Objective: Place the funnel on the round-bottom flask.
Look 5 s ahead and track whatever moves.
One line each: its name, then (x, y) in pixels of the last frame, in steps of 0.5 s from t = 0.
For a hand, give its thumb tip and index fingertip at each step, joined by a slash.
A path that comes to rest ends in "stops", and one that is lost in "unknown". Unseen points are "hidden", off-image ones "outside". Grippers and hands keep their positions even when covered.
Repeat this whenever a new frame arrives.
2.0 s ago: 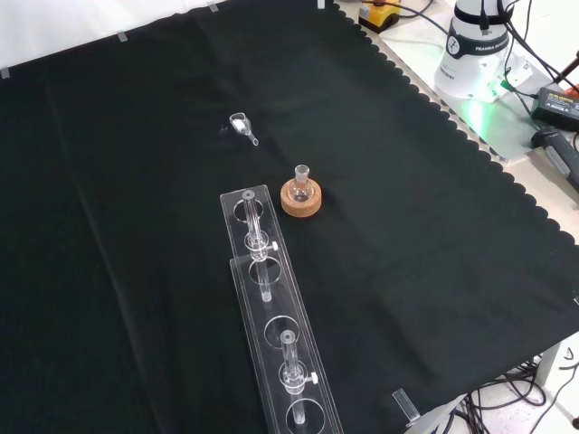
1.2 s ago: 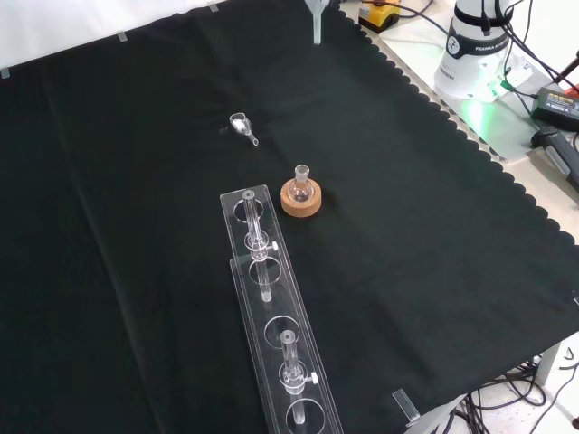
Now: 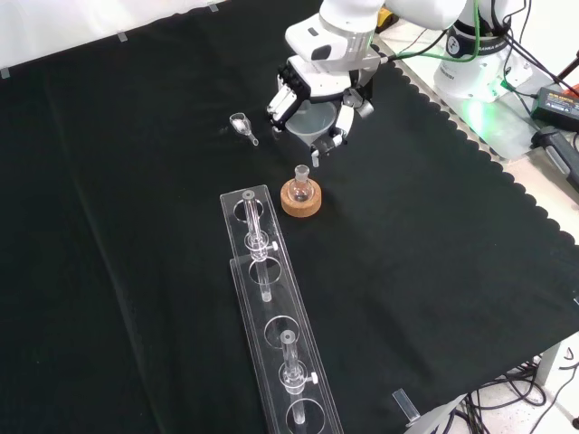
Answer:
translucent plastic funnel: (311, 124) (306, 133) (294, 122) (289, 131) (285, 133) (314, 137) (328, 160) (318, 178) (309, 177) (302, 172) (298, 165)
white and black five-fingered robot hand: (316, 150)/(278, 130) (308, 160)/(272, 139) (295, 151)/(260, 126) (289, 161)/(256, 139) (285, 165)/(252, 142) (315, 171)/(278, 148) (330, 194)/(296, 177) (321, 212)/(287, 194) (312, 210)/(277, 189) (305, 205)/(269, 182) (299, 198)/(264, 173)

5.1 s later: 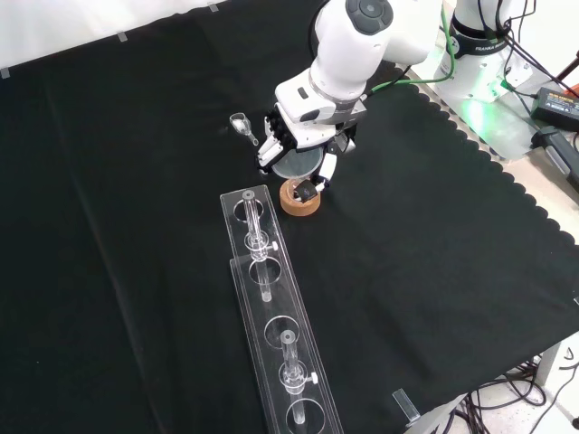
translucent plastic funnel: (298, 164) (294, 156) (293, 146) (297, 152) (299, 156) (297, 152) (295, 150) (295, 150) (294, 151) (295, 150) (300, 152)
white and black five-fingered robot hand: (298, 196)/(263, 172) (292, 188)/(260, 162) (291, 176)/(259, 151) (296, 182)/(263, 157) (298, 186)/(267, 161) (297, 182)/(264, 158) (296, 180)/(262, 156) (296, 180)/(261, 157) (296, 180)/(260, 158) (298, 178)/(261, 156) (308, 181)/(266, 159)

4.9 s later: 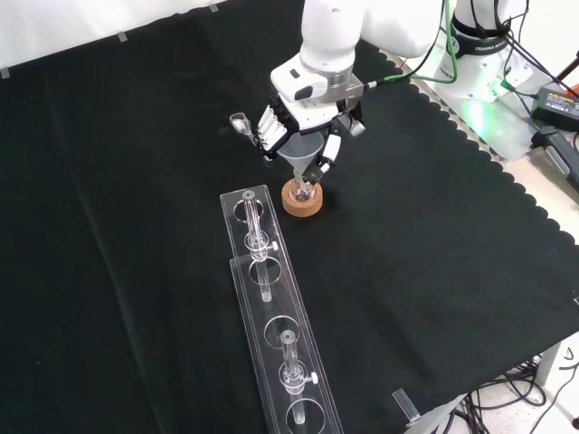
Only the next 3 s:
white and black five-fingered robot hand: (307, 180)/(268, 158) (313, 183)/(261, 162) (319, 186)/(254, 165) (324, 188)/(249, 168) outside outside outside

